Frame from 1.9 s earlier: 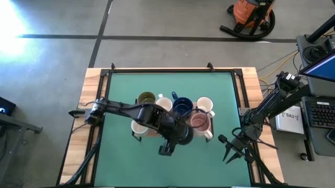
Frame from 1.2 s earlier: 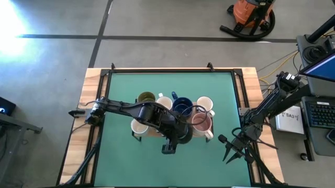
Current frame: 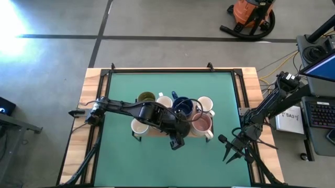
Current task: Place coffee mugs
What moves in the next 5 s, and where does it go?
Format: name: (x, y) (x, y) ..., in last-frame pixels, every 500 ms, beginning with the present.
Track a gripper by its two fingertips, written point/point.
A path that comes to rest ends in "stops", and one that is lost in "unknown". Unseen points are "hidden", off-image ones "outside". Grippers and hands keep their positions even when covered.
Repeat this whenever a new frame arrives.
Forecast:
robot's left gripper: (181, 132)/(181, 132) (182, 130)/(183, 133) (184, 131)/(186, 134) (184, 130)/(186, 133) (180, 129)/(180, 133) (155, 126)/(157, 132) (133, 119)/(135, 125) (126, 116)/(127, 121) (125, 117)/(124, 119) (124, 125)/(124, 125) (125, 125)/(125, 125)

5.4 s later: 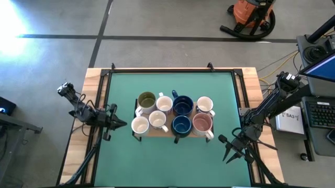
robot's right gripper: (225, 164)/(223, 162) (225, 164)/(223, 162) (225, 163)/(223, 162) (229, 158)/(227, 157) (230, 152)/(228, 150) (223, 138)/(222, 135) (221, 122)/(220, 119) (226, 111)/(225, 109) stops

